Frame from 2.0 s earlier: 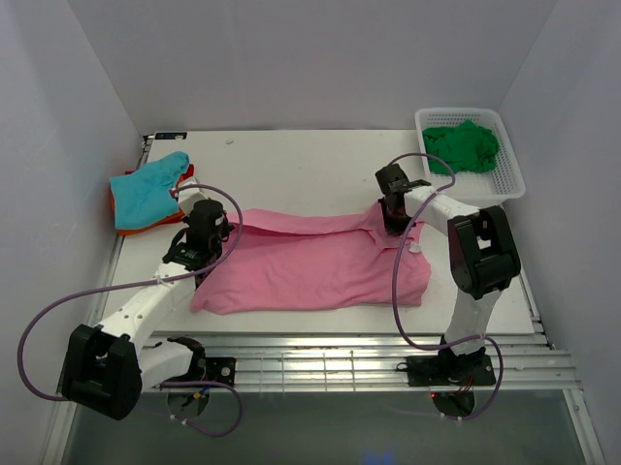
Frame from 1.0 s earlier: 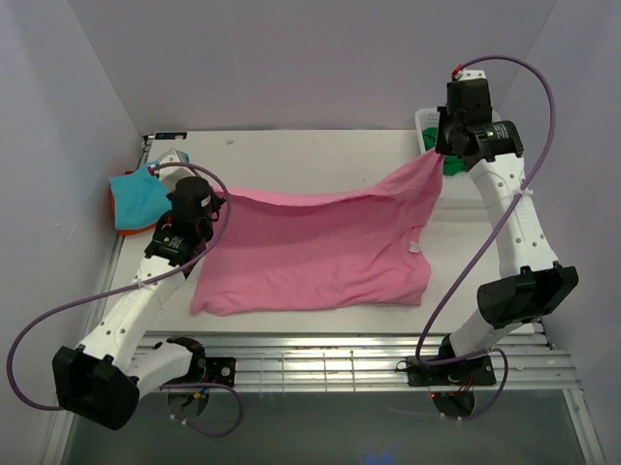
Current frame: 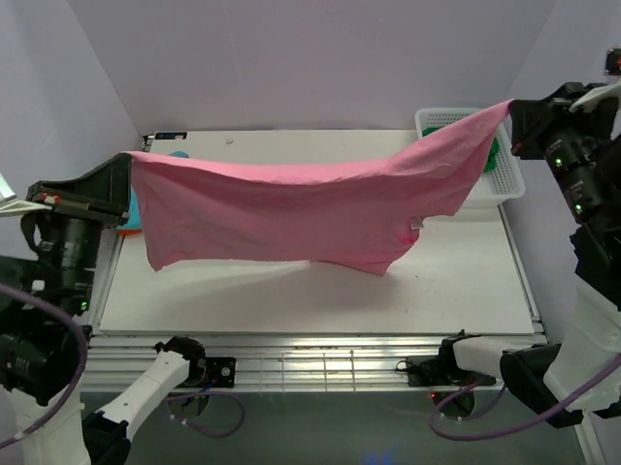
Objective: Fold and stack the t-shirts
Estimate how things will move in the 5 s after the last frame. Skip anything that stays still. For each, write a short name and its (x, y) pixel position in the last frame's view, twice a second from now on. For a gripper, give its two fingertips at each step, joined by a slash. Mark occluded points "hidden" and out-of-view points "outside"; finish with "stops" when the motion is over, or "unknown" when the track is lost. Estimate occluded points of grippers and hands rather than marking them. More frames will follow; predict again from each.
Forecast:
pink t-shirt: (309, 204) (321, 219) (334, 233) (347, 247) (333, 238) (326, 237) (325, 243) (323, 243) (319, 239) stops
robot's left gripper: (125, 151)/(125, 151) (37, 239)/(37, 239) (125, 178)/(125, 178) (196, 145)/(196, 145) (215, 168)/(215, 168) (212, 152)/(212, 152) (221, 167)/(221, 167) (235, 167)/(235, 167) (187, 163)/(204, 149) (223, 162)/(223, 162) (257, 199)/(264, 196)
robot's right gripper: (517, 100)/(517, 100) (619, 126)/(619, 126) (615, 102)/(615, 102) (466, 62)/(466, 62) (416, 118)/(416, 118) (416, 109)/(416, 109) (404, 132)/(404, 132) (391, 130)/(391, 130) (390, 127)/(416, 130) (375, 139)/(386, 139) (364, 174)/(375, 173)

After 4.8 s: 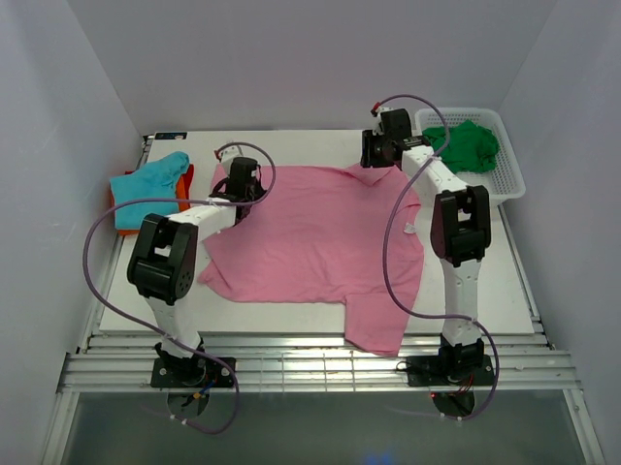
robot's left gripper: (255, 189)/(256, 188) (256, 193)/(263, 189) (253, 196)/(261, 193) (252, 200)/(260, 197) (251, 201)/(259, 198) (250, 208)/(257, 205) (250, 213)/(258, 210) (250, 215)/(265, 209) (251, 208)/(270, 202) stops
robot's right gripper: (363, 164)/(374, 163) (368, 185)/(377, 184) (367, 188)/(376, 187) (367, 181)/(375, 180) (366, 170)/(366, 170) (350, 142)/(358, 143) (359, 143)/(369, 144) (377, 140)/(391, 140) (395, 150)/(409, 152) (385, 154)/(398, 155) (375, 165)/(387, 165)

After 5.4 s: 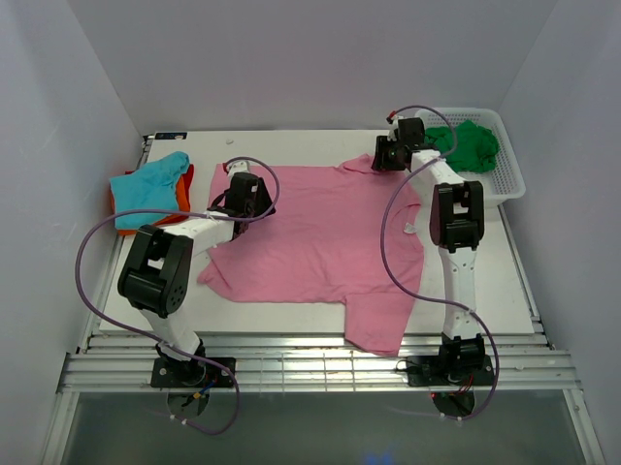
robot's left gripper: (252, 211)/(271, 205) (252, 212)/(271, 206) (255, 218)/(272, 212) (257, 220)/(274, 215) (256, 223)/(274, 218) (257, 222)/(275, 217) (235, 182)/(253, 177) (218, 162)/(237, 158) (212, 162)/(231, 159) stops
robot's right gripper: (373, 168)/(384, 168) (376, 173)/(377, 173) (377, 162)/(377, 162) (381, 135)/(381, 135) (364, 123)/(380, 129) (371, 112)/(388, 116) (378, 119)/(397, 123) (379, 138)/(398, 140) (380, 144)/(399, 146) (381, 150)/(400, 152) (378, 159)/(397, 160)

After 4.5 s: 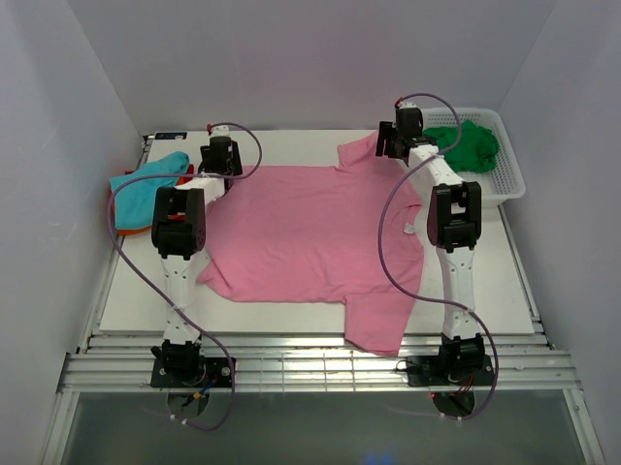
robot's left gripper: (213, 168)/(231, 165) (212, 165)/(230, 162) (213, 165)/(231, 162) (213, 165)/(231, 162) (214, 165)/(232, 162) (215, 160)/(230, 158) (217, 161)/(227, 159) (211, 165)/(227, 161) (218, 165)/(220, 164) (218, 166)/(218, 166) (213, 163)/(213, 163)
robot's right gripper: (381, 151)/(400, 152) (378, 158)/(397, 159) (381, 156)/(400, 158) (382, 151)/(397, 154) (383, 149)/(390, 151) (386, 151)/(386, 151) (386, 151)/(386, 151) (386, 152)/(386, 152) (386, 154)/(386, 154) (387, 154)/(387, 154) (393, 130)/(393, 130)

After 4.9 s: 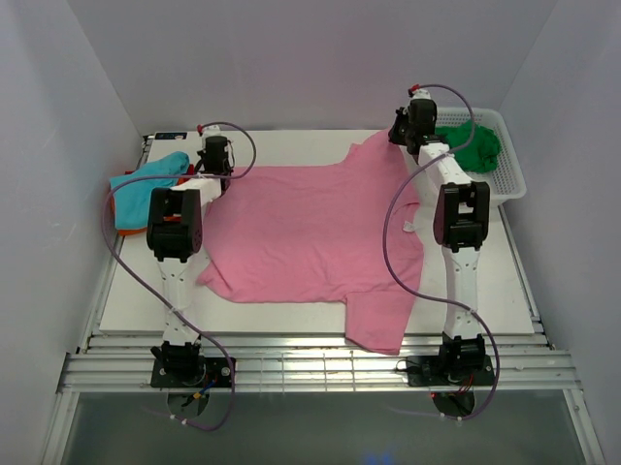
pink t-shirt: (320, 235) (316, 232) (318, 242) (318, 248) (317, 252) stops
robot's left gripper: (215, 165)/(215, 165) (206, 150)/(206, 150) (205, 180)/(205, 180) (201, 190)/(201, 190) (194, 187)/(194, 187) (194, 200)/(194, 200) (196, 217)/(196, 217) (191, 239)/(206, 231) (241, 202)/(241, 202) (260, 206)/(260, 206) (260, 208)/(260, 208)
robot's right gripper: (392, 133)/(392, 133) (394, 140)/(394, 140) (400, 157)/(400, 157) (399, 184)/(399, 184) (401, 188)/(401, 188) (401, 199)/(401, 199) (401, 211)/(401, 211) (401, 225)/(402, 225) (396, 209)/(402, 209) (370, 196)/(375, 196) (364, 197)/(369, 197)

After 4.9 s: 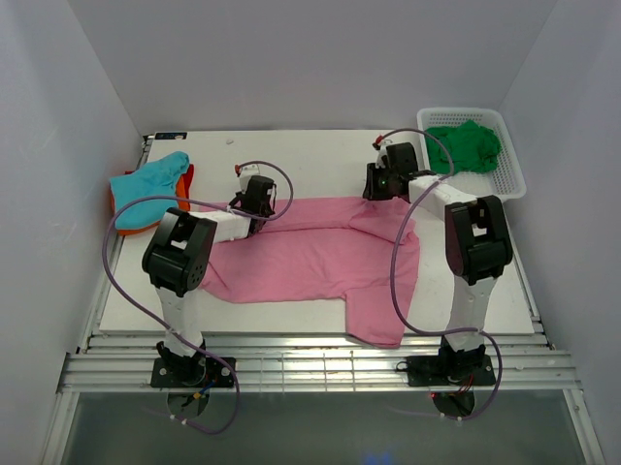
robot's left gripper: (260, 207)/(260, 207) (259, 208)/(259, 208) (259, 209)/(259, 209) (258, 210)/(258, 210) (258, 210)/(258, 210) (259, 210)/(259, 210) (258, 211)/(258, 211) (258, 211)/(258, 211) (258, 211)/(258, 211) (258, 211)/(258, 211) (242, 201)/(242, 201)
robot's right gripper: (364, 195)/(370, 195) (366, 202)/(367, 201) (366, 210)/(366, 210) (360, 242)/(360, 242) (348, 256)/(353, 254) (346, 258)/(360, 253) (349, 266)/(358, 262) (351, 263)/(355, 262) (350, 254)/(350, 253) (341, 264)/(353, 259) (349, 226)/(349, 226)

